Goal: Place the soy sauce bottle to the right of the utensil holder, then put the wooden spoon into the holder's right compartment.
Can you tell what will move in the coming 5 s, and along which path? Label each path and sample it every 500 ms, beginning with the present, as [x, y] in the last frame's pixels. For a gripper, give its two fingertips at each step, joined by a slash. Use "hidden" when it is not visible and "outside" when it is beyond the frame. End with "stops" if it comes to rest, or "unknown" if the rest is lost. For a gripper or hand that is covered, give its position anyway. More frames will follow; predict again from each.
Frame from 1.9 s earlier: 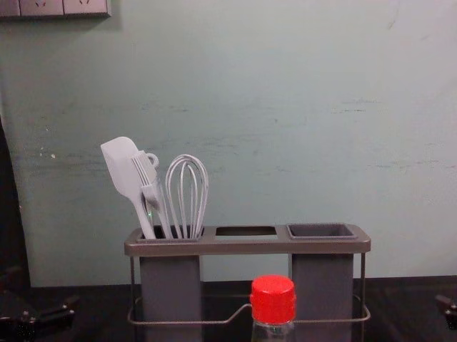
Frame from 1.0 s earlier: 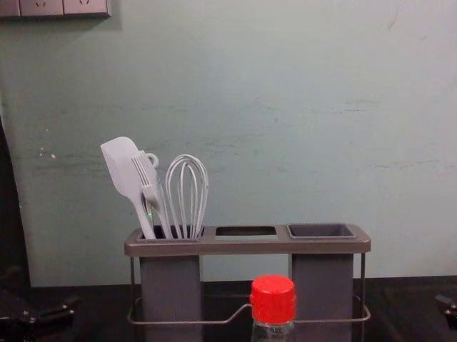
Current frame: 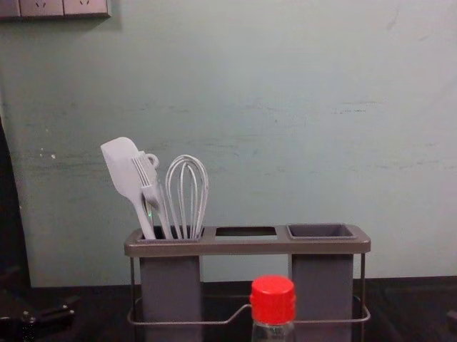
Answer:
soy sauce bottle with red cap: [273, 324] [273, 324] [273, 324] [273, 324] [273, 324] [295, 320] [349, 311] [404, 301] [431, 292] [413, 285] [395, 285]
robot's right gripper: [455, 324]/outside [386, 341]/[450, 303] outside/[335, 311] [230, 337]/[303, 293] [219, 319]/[289, 279] [223, 306]/[268, 282] [242, 279]/[269, 265] [345, 207]/[370, 200] [422, 218]/[444, 213] [398, 211]/[417, 208] [381, 219]/[400, 217]

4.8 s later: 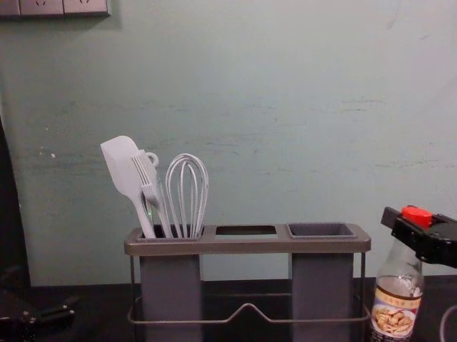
soy sauce bottle with red cap: [399, 285] [390, 285] [381, 284] stops
robot's right gripper: [387, 216]/[406, 214] [378, 221]/[396, 218] [375, 218]/[408, 212] [385, 203]/[436, 190] [346, 299]/[401, 269] outside outside outside outside outside outside

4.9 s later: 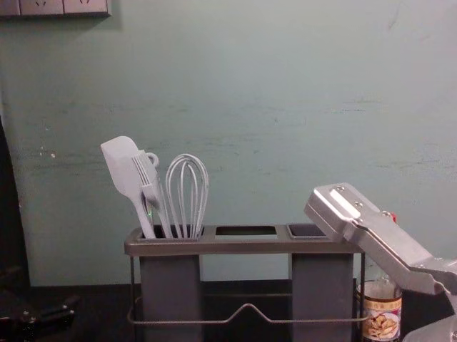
wooden spoon: hidden hidden hidden hidden hidden hidden hidden [416, 295] [429, 258] [431, 234] [398, 178]
robot's right gripper: outside outside outside outside outside outside outside/[356, 321] [352, 256]/[408, 224] [364, 214]/[425, 188] [364, 214]/[425, 188] [328, 126]/[385, 112]

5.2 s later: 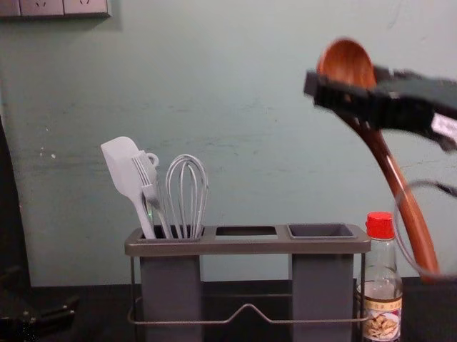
wooden spoon: [378, 144] [355, 116] [333, 99] [314, 127] [300, 159] [303, 191] [303, 205] [299, 230] stops
robot's right gripper: [311, 88]/[366, 78] [294, 27]/[346, 26] [298, 36]/[344, 41] [271, 62]/[316, 64] [260, 100]/[305, 98] [263, 139]/[308, 133] [265, 137]/[311, 132] [267, 132]/[321, 127] [270, 99]/[326, 97] [303, 48]/[366, 45] [410, 51]/outside

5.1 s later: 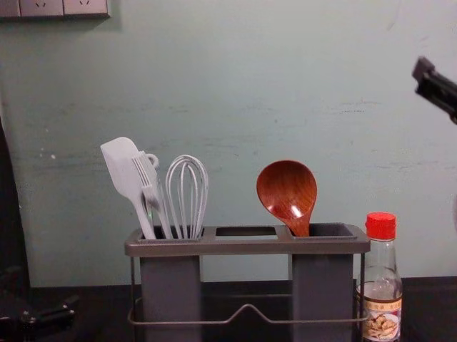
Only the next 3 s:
robot's right gripper: [418, 69]/outside [436, 198]/outside [434, 258]/outside stops

